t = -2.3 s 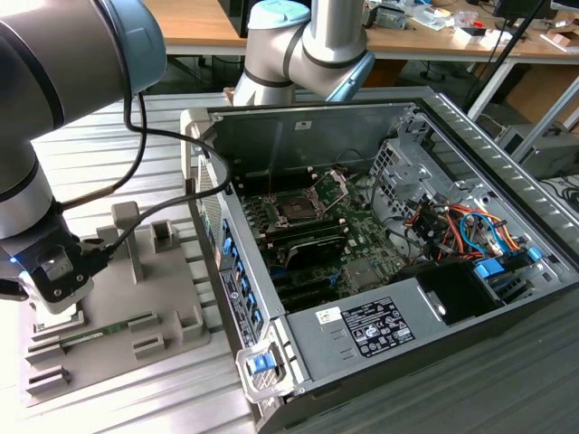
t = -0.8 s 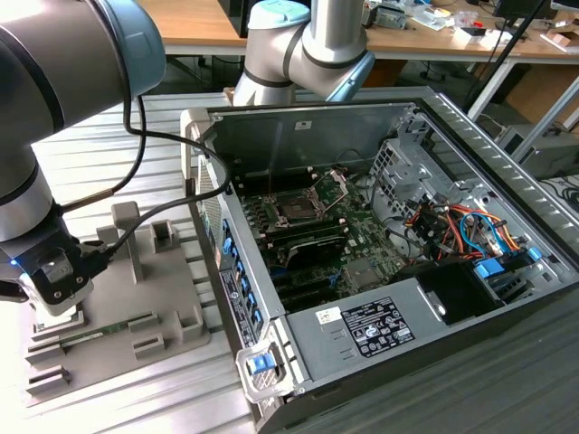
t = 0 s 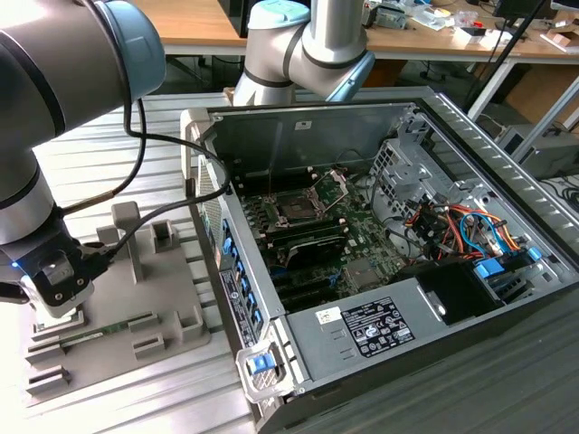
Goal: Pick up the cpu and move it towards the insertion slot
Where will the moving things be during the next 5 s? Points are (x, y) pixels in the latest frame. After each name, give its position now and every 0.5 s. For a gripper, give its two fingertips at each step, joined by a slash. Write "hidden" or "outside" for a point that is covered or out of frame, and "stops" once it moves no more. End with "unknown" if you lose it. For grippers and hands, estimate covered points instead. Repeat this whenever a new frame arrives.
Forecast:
gripper: (62, 302)/(61, 302) (60, 303)/(60, 304) (58, 305)/(58, 305) (58, 305)/(58, 305) (58, 306)/(58, 306) (58, 306)/(58, 306) (61, 305)/(55, 307) (75, 301)/(40, 310) (80, 298)/(33, 311) stops

